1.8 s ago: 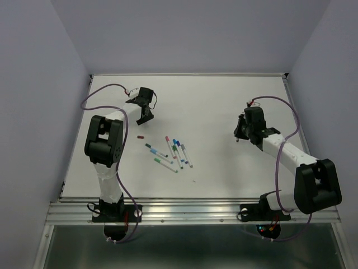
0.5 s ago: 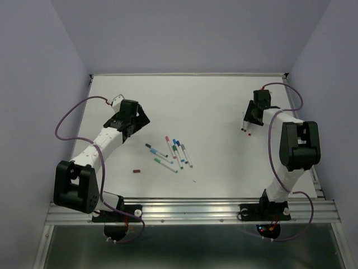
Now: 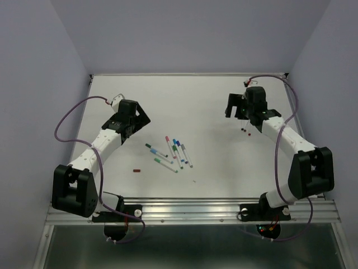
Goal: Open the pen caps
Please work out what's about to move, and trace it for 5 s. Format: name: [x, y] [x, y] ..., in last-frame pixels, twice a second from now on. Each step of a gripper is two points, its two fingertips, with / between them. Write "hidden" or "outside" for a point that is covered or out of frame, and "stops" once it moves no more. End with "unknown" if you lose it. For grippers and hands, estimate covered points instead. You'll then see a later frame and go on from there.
white pen with grey end: [187, 156] [187, 156] [187, 156] [188, 155] [192, 151] [195, 144] [188, 132] [184, 131] [183, 131] [185, 147] [197, 166]
grey cap: [183, 147] [183, 147] hidden hidden hidden [190, 134] [185, 121] hidden hidden hidden hidden
robot's left gripper: [131, 130]/[146, 120] [133, 129]/[148, 120] [134, 129]/[149, 120] [134, 129]/[149, 120] [134, 129]/[149, 120] [150, 124]/[164, 118] [172, 119]/[183, 119] [180, 119]/[185, 118] [182, 117]/[183, 117] [173, 106]/[174, 105] [154, 95]/[156, 94]
robot's right gripper: [224, 112]/[242, 113] [191, 151]/[207, 144] [186, 155]/[202, 147] [185, 157]/[201, 149] [191, 153]/[193, 153] [195, 144]/[196, 144] [186, 134]/[187, 133] [181, 133]/[183, 132] [181, 132]/[182, 131] [180, 165]/[181, 164] [191, 161]/[193, 160]

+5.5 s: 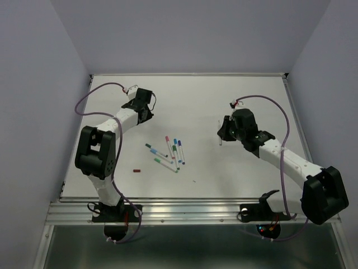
white pen with grey end: [220, 133] [225, 132] [231, 130] [247, 130] [257, 130] stops
robot's left gripper: [144, 118]/[146, 117] [140, 122]/[145, 120] [137, 119]/[149, 113] [135, 105]/[152, 98] [139, 110]/[155, 104] [140, 112]/[156, 106] [140, 115]/[156, 109] [139, 120]/[155, 114] [139, 122]/[154, 115] [139, 122]/[155, 115] [145, 123]/[160, 117]
robot's right gripper: [218, 132]/[220, 132] [224, 131]/[225, 131] [229, 129]/[231, 130] [246, 132]/[248, 132] [259, 130]/[260, 131] [251, 126]/[267, 133] [203, 134]/[222, 132] [182, 151]/[199, 145] [181, 153]/[198, 147] [185, 152]/[187, 151] [186, 150]/[188, 150]

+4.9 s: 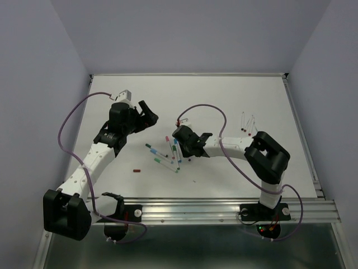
white pen with purple end: [185, 150] [179, 140] [176, 135] [176, 136] [176, 136] [175, 133] [167, 116] [165, 117] [171, 125] [177, 131] [185, 147]
purple cap: hidden hidden hidden [172, 126] [172, 126] [172, 126] hidden hidden [167, 116] [168, 115] hidden
robot's left gripper: [142, 123]/[157, 117] [163, 123]/[176, 120] [172, 122]/[179, 120] [173, 121]/[177, 120] [175, 121]/[177, 120] [174, 120]/[175, 119] [164, 104]/[166, 104] [159, 100]/[161, 99] [169, 111]/[170, 110] [169, 109]/[170, 108] [173, 117]/[175, 116]
robot's right gripper: [186, 151]/[187, 150] [178, 138]/[180, 137] [175, 136]/[177, 135] [176, 138]/[177, 138] [176, 138]/[178, 137] [174, 140]/[176, 139] [173, 169]/[173, 169] [177, 157]/[180, 153] [168, 125]/[175, 121] [169, 126]/[171, 125] [178, 139]/[179, 138]

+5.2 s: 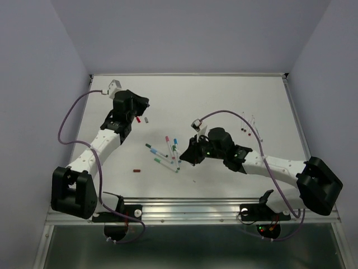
white pen with purple end: [189, 154] [205, 144] [222, 137] [228, 136] [233, 134] [238, 132] stops
white pen with blue end: [178, 151] [178, 151] [178, 151] [178, 151] [178, 151] [178, 151] [178, 151] [178, 151] [178, 150] [179, 149] [185, 147]
blue cap: [176, 141] [176, 141] [176, 141] [176, 141] [176, 141] [176, 141] [176, 141] [176, 141] hidden hidden [183, 137]
robot's left gripper: [146, 101]/[148, 99] [143, 108]/[144, 107] [139, 124]/[141, 123] [135, 126]/[143, 120] [133, 114]/[147, 104] [133, 119]/[148, 109] [134, 117]/[148, 108] [132, 120]/[146, 111] [132, 121]/[146, 111] [132, 121]/[146, 111] [135, 121]/[150, 112]
robot's right gripper: [179, 157]/[180, 156] [200, 143]/[202, 143] [219, 136]/[221, 137] [226, 135]/[228, 135] [236, 130]/[238, 130] [235, 128]/[243, 129] [200, 130]/[218, 128] [177, 153]/[193, 145] [178, 154]/[194, 146] [177, 150]/[186, 146] [181, 149]/[183, 148]

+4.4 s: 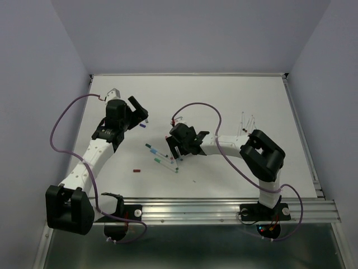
white pen with blue end: [177, 150] [184, 147] [186, 142] [181, 131] [180, 133] [177, 138] [170, 118] [173, 121] [179, 129] [192, 135] [210, 137]
robot's left gripper: [132, 121]/[146, 111] [132, 121]/[147, 112] [153, 123]/[166, 117] [170, 122]/[180, 119] [179, 118]/[179, 118] [176, 126]/[177, 126] [161, 99]/[162, 98] [172, 114]/[174, 113] [174, 114]/[175, 113] [154, 96]/[155, 94] [147, 114]/[149, 113]
robot's right gripper: [176, 152]/[190, 145] [179, 149]/[181, 149] [184, 136]/[186, 135] [179, 132]/[181, 131] [179, 132]/[180, 131] [178, 143]/[180, 142] [187, 183]/[187, 183] [176, 134]/[185, 128] [174, 131]/[176, 130] [184, 182]/[185, 181] [205, 144]/[207, 144]

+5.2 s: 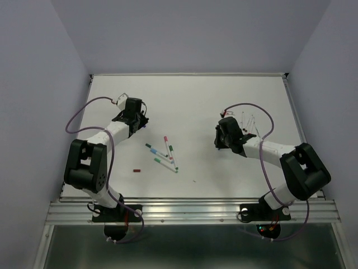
white pen with blue end: [218, 138] [229, 134] [232, 134] hidden [232, 134] stops
white pen with green cap: [174, 157] [174, 157] [174, 157] [174, 157] [174, 157] [174, 157] [178, 155] [180, 142] [180, 135] stops
robot's left gripper: [142, 122]/[144, 121] [140, 131]/[141, 130] [137, 135]/[146, 128] [132, 122]/[146, 111] [131, 127]/[145, 117] [131, 127]/[145, 117] [131, 127]/[145, 117] [147, 127]/[160, 120] [170, 124]/[180, 121] [176, 122]/[177, 121] [174, 123]/[176, 123]
robot's right gripper: [216, 141]/[218, 141] [225, 135]/[228, 135] [222, 133]/[235, 134] [186, 144]/[202, 137] [173, 157]/[188, 148] [173, 159]/[188, 149] [177, 153]/[178, 153] [184, 146]/[185, 146] [176, 132]/[177, 132] [176, 133]/[177, 133] [175, 138]/[176, 138]

